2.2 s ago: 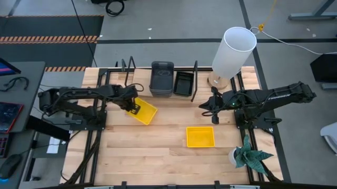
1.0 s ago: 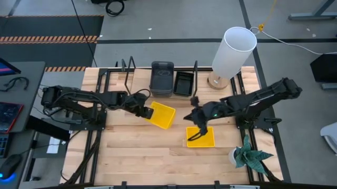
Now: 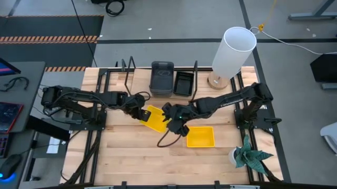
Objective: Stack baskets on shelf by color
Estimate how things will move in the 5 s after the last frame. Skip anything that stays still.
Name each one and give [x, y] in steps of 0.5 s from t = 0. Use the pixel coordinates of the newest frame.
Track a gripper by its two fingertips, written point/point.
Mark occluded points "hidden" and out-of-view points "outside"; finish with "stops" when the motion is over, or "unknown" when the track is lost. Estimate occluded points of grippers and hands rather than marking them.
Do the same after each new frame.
yellow plastic basket: [155, 119] [158, 119] [163, 121] [180, 125] [197, 130] [199, 134] [199, 137] [198, 138] [198, 134] stops
robot's left gripper: [146, 119]/[146, 119] [146, 117]/[147, 118] [149, 114]/[152, 117] [150, 113]/[153, 117] [155, 110]/[157, 113] stops
robot's right gripper: [166, 128]/[163, 123] [165, 126]/[164, 126] [168, 126]/[168, 126] [184, 128]/[184, 127] [207, 135]/[207, 135] [219, 141]/[219, 141] [214, 142]/[214, 142] [206, 142]/[205, 142] [207, 140]/[205, 140] [210, 136]/[209, 135] [214, 133]/[212, 132]

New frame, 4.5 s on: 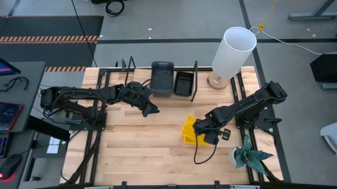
robot's left gripper: [157, 108]/[159, 112] [156, 109]/[158, 112] [156, 109]/[158, 112] [156, 109]/[159, 112] [156, 110]/[158, 113] [157, 109]/[159, 112] [164, 121]/[166, 125] [176, 127]/[176, 133] [185, 126]/[182, 132] [187, 131]/[181, 134] [187, 134]/[181, 135]
robot's right gripper: [210, 136]/[209, 135] [214, 133]/[212, 132] [214, 133]/[210, 132] [204, 125]/[200, 122] [197, 124]/[196, 120] [198, 124]/[197, 120] [202, 119]/[201, 115] [200, 105]/[200, 101] [204, 109]/[204, 104] [208, 109]/[209, 105] [209, 109]/[209, 105]

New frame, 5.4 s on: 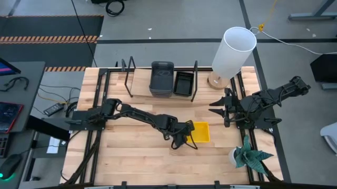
yellow plastic basket: [195, 132] [176, 122] [158, 119] [145, 114] [138, 106] [138, 99] [138, 91] [139, 86] [141, 83] stops
yellow plastic basket: [195, 133] [176, 123] [158, 119] [145, 115] [138, 106] [138, 100] [138, 92] [139, 87] [141, 84] stops
robot's left gripper: [185, 133]/[182, 134] [170, 131]/[170, 131] [152, 134]/[152, 134] [142, 126]/[142, 126] [135, 118]/[135, 119] [136, 112]/[136, 112] [138, 103]/[138, 104] [138, 94]/[139, 97] [139, 90]/[140, 94] [140, 89]/[141, 93] [149, 95]/[150, 99]
robot's right gripper: [208, 110]/[209, 105] [210, 105]/[210, 100] [209, 105]/[210, 100] [209, 105]/[209, 101] [209, 105]/[209, 101] [209, 105]/[209, 101] [209, 105]/[209, 101] [209, 105]/[209, 101] [208, 106]/[209, 101] [208, 104]/[208, 101] [214, 101]/[214, 100]

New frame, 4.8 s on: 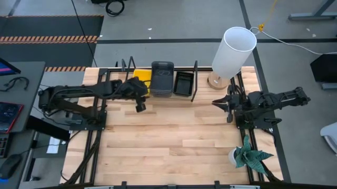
robot's left gripper: [148, 93]/[149, 97] [147, 95]/[148, 99] [141, 96]/[142, 99] [135, 96]/[136, 99] [134, 100]/[134, 104] [135, 105]/[136, 107] stops
robot's right gripper: [211, 104]/[211, 102] [215, 101]/[215, 101] [213, 105]/[213, 105] [214, 108]/[214, 108] stops

